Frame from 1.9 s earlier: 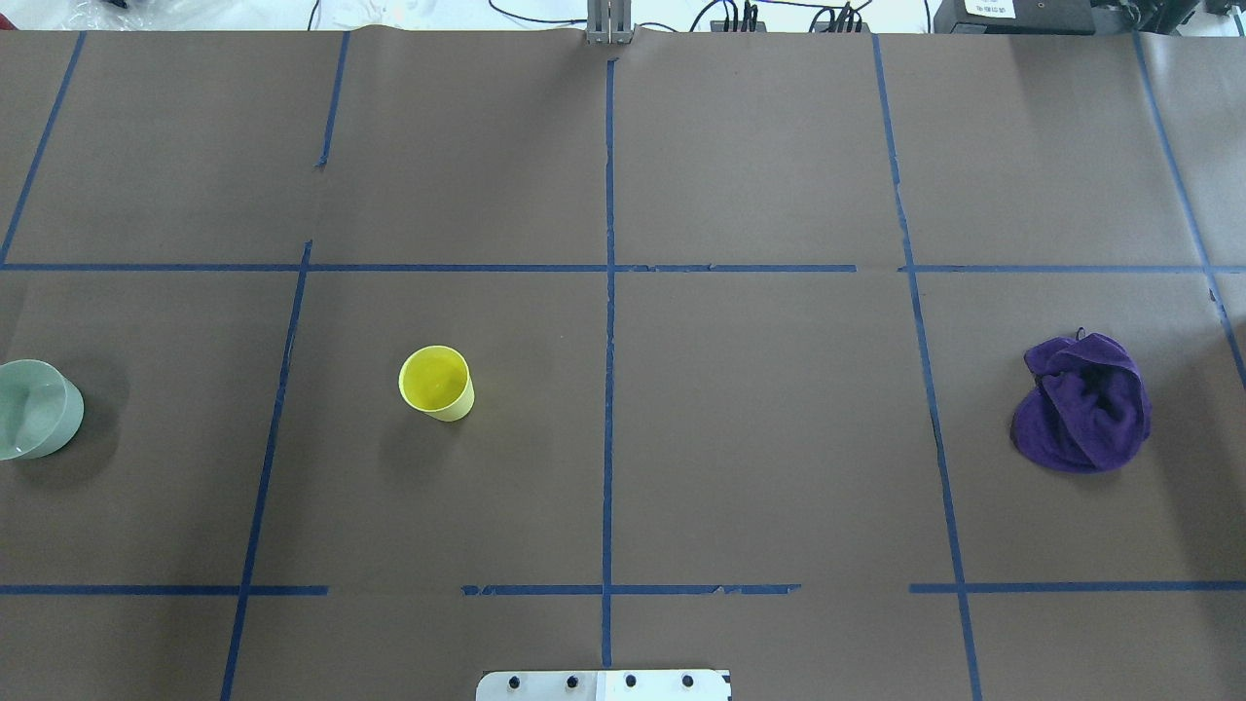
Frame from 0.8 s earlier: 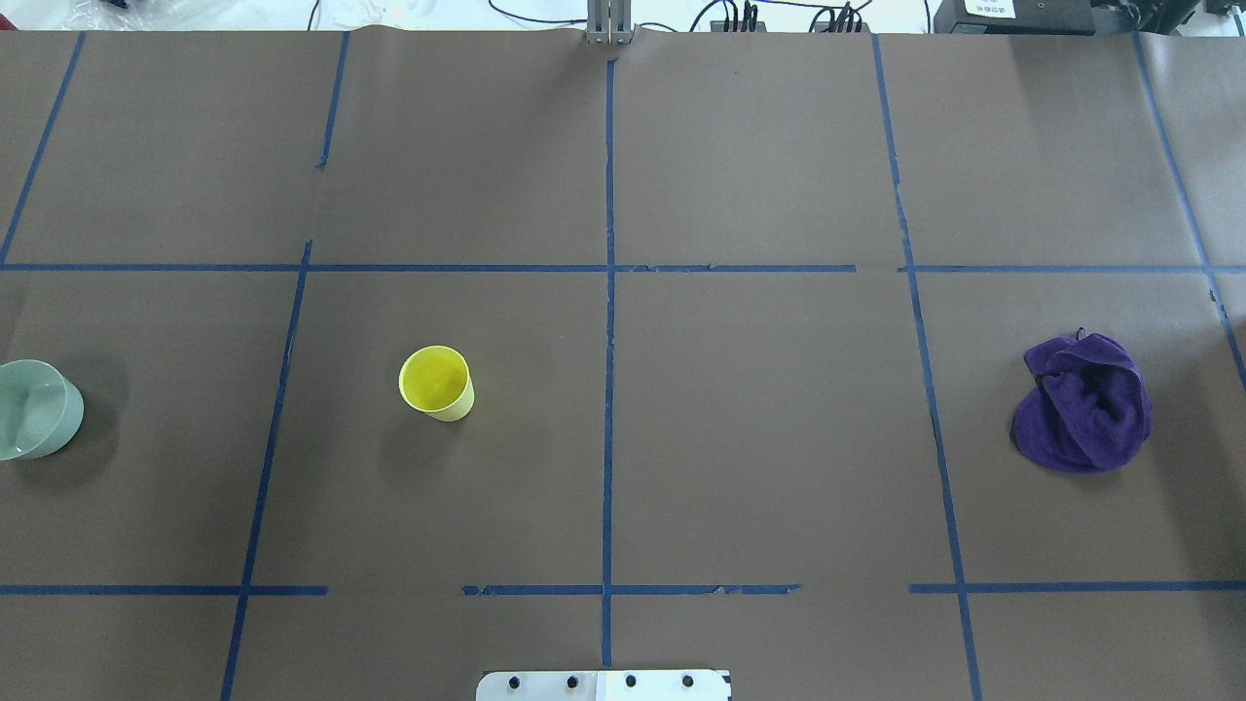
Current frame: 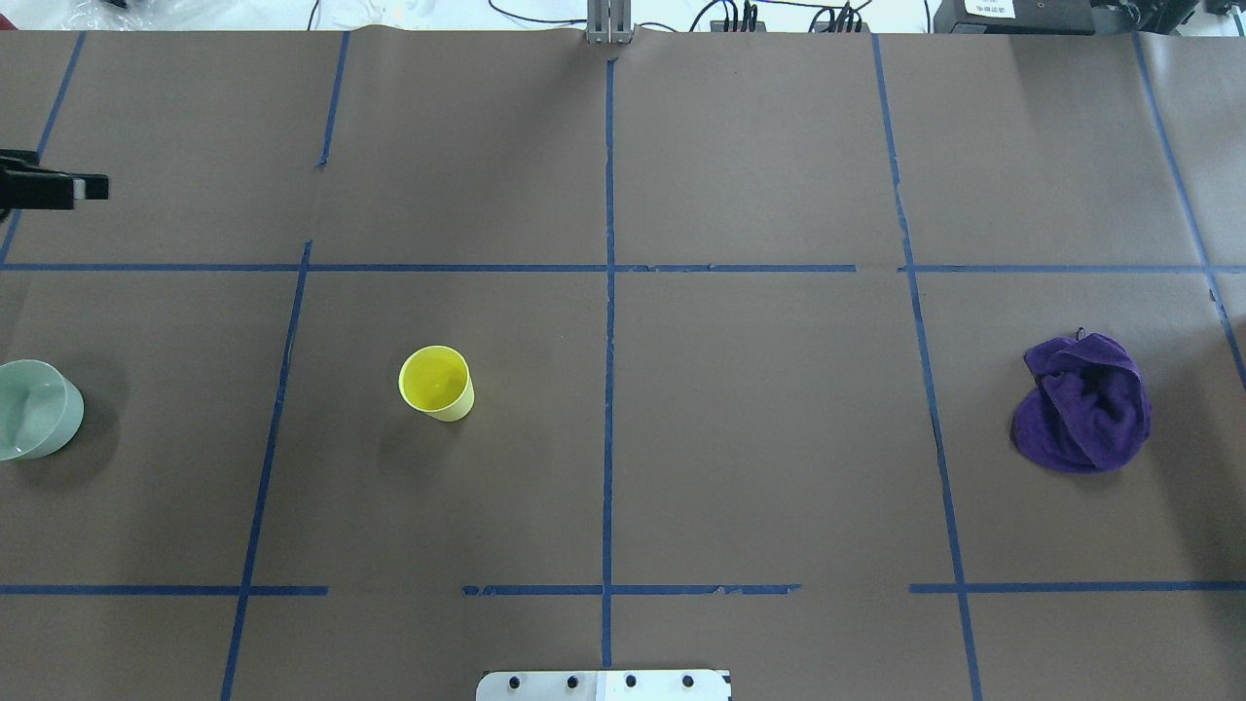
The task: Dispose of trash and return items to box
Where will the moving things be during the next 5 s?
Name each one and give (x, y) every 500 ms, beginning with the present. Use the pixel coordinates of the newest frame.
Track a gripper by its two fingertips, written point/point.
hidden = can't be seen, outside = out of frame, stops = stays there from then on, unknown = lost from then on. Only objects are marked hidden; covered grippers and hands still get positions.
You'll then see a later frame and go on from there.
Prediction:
yellow cup: (436, 384) (436, 384) (436, 384) (438, 384) (414, 354) (246, 248) hidden hidden hidden hidden hidden
left gripper: (107, 181)/(107, 193) (299, 281)/(298, 292) (423, 354)/(421, 365) (427, 367)/(426, 376) (398, 347)/(398, 355) (212, 237)/(212, 245) outside outside outside outside outside
right gripper: outside outside outside outside outside outside (1172, 273)/(1178, 284) (1130, 291)/(1140, 301) (1128, 295)/(1137, 305) (1129, 299)/(1139, 310) (1136, 316)/(1145, 328)

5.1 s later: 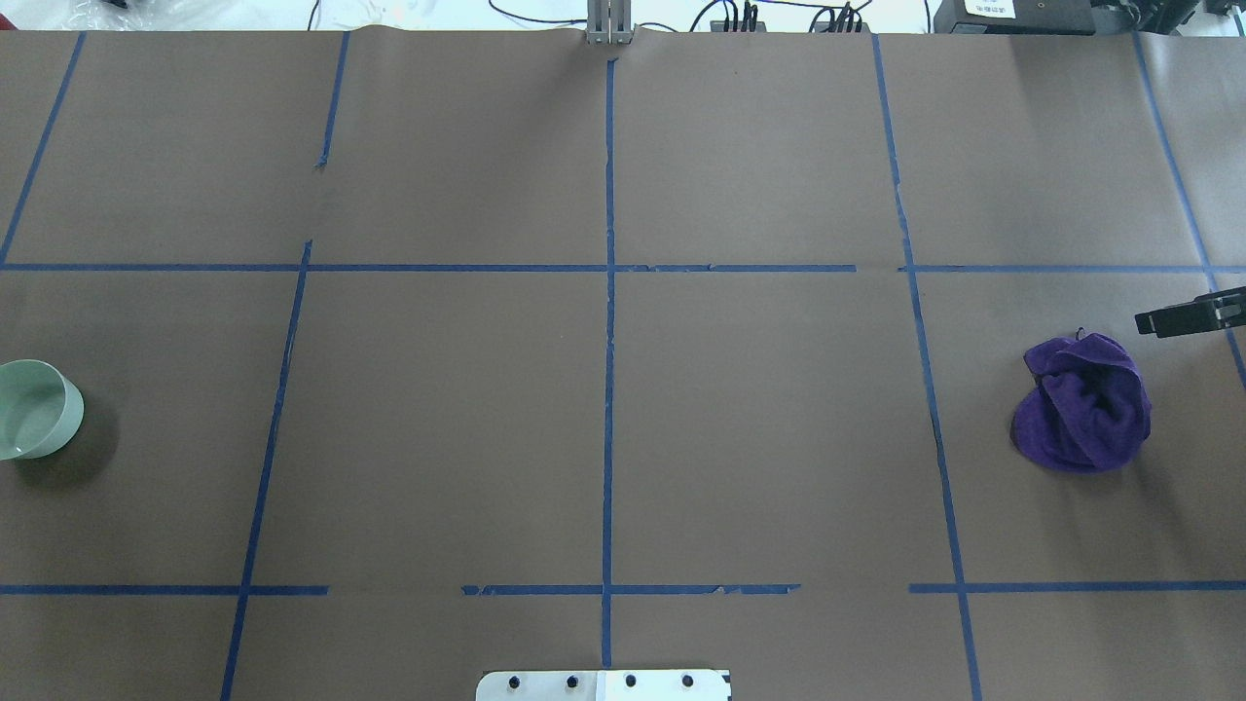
purple cloth: (1083, 403) (1083, 403) (1090, 400) (1111, 390) hidden hidden hidden hidden hidden hidden hidden
left gripper: outside outside outside outside outside outside outside (58, 292)/(56, 304) (76, 335)/(74, 347) (79, 393)/(77, 404) (89, 404)/(85, 414)
right gripper: (1137, 319)/(1147, 331) (1094, 362)/(1109, 375) (1114, 371)/(1119, 380) (1155, 350)/(1157, 359) outside outside outside outside outside outside outside

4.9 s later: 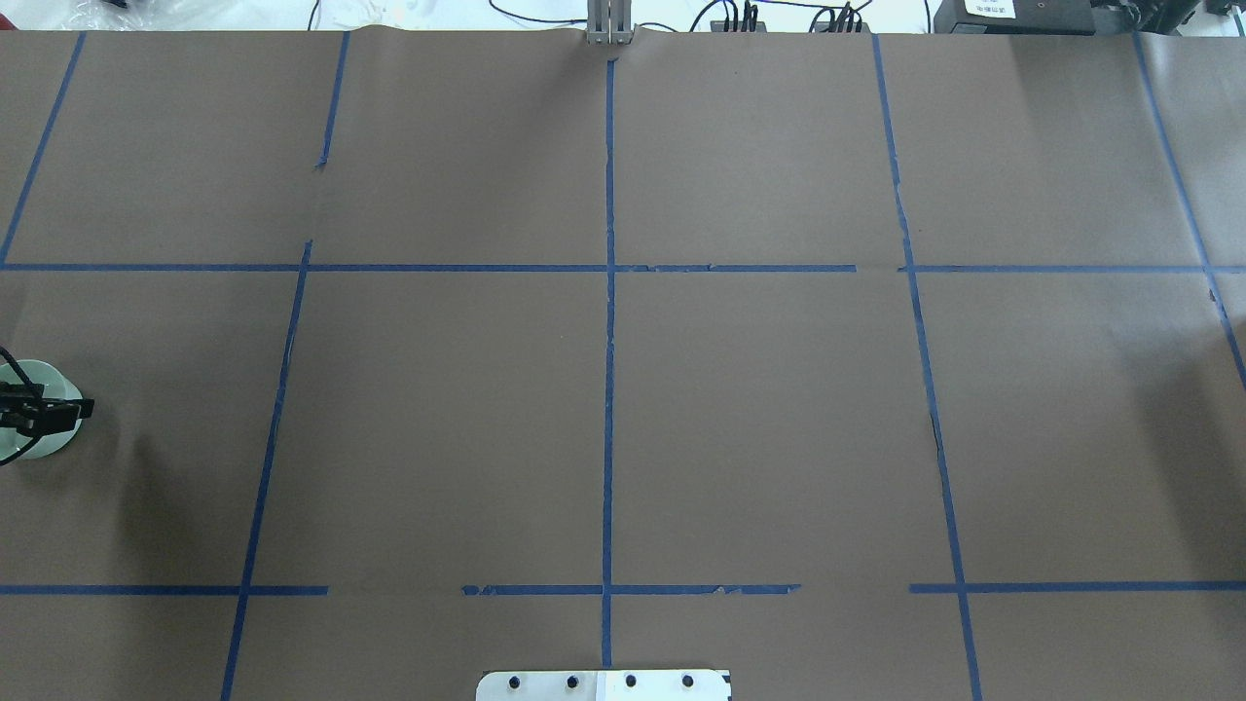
pale green bowl: (35, 409) (35, 393) (35, 384) hidden hidden hidden hidden hidden hidden hidden hidden
left gripper: (91, 405)/(88, 415) (74, 398)/(71, 406) (62, 393)/(60, 401) outside outside outside outside outside outside outside outside

